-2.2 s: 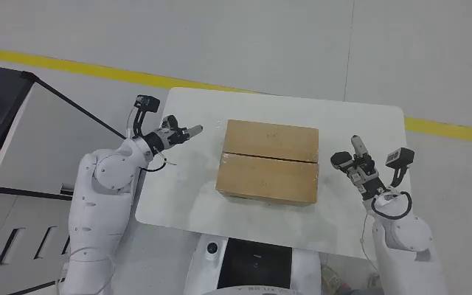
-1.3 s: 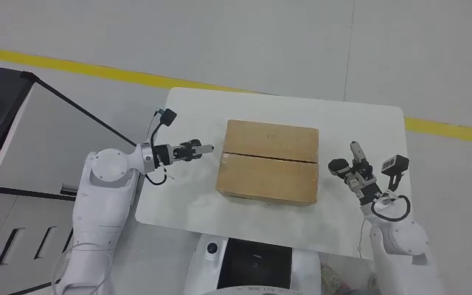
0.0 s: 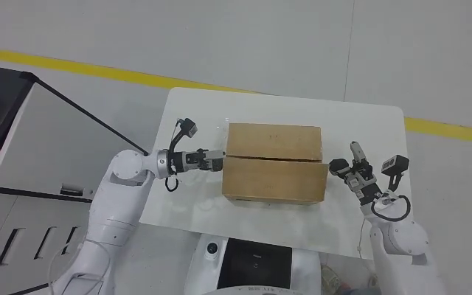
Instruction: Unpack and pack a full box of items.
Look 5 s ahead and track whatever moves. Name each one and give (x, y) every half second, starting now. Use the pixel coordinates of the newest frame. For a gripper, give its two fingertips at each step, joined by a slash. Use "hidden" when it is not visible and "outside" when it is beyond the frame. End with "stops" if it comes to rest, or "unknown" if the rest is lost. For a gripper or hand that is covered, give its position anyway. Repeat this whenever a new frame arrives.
brown cardboard box: (274, 163) (274, 163) (274, 163) (274, 163) (274, 163) (274, 163) (274, 163) (268, 160) (264, 162) (261, 164) (260, 170)
robot's left gripper: (223, 161)/(224, 152) (218, 158)/(213, 146) (211, 151)/(207, 140) stops
robot's right gripper: (355, 141)/(333, 160) (355, 141)/(333, 161) (351, 140)/(331, 159) (351, 140)/(331, 159) (355, 140)/(337, 159) (341, 141)/(325, 159) (333, 134)/(318, 153) (333, 127)/(312, 146) (328, 141)/(303, 159) (323, 162)/(297, 180) (303, 200)/(287, 212)

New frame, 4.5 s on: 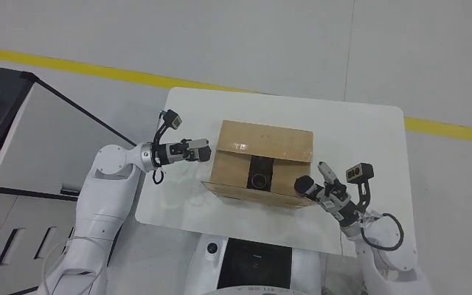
robot's right gripper: (323, 162)/(297, 180) (303, 200)/(287, 212) (290, 202)/(285, 214) (287, 206)/(282, 216) (316, 198)/(290, 207) (344, 147)/(316, 162) (326, 144)/(305, 160) (326, 119)/(302, 136) (325, 82)/(302, 106) (309, 83)/(299, 110) (309, 81)/(296, 108)

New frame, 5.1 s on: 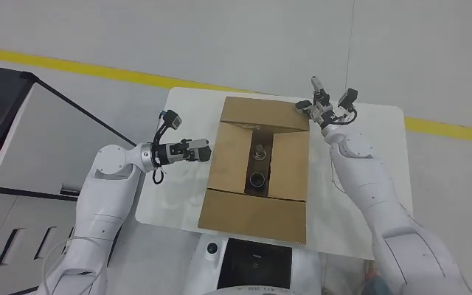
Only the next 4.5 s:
robot's left gripper: (210, 151)/(207, 140) (213, 150)/(207, 138) (221, 153)/(219, 149) (258, 152)/(262, 146) (263, 161)/(271, 152) (264, 160)/(284, 156) (274, 167)/(292, 159) (286, 160)/(286, 148) (292, 160)/(291, 146) (292, 160)/(291, 146)
robot's right gripper: (315, 75)/(299, 103) (401, 101)/(347, 119) (411, 138)/(353, 152) stops

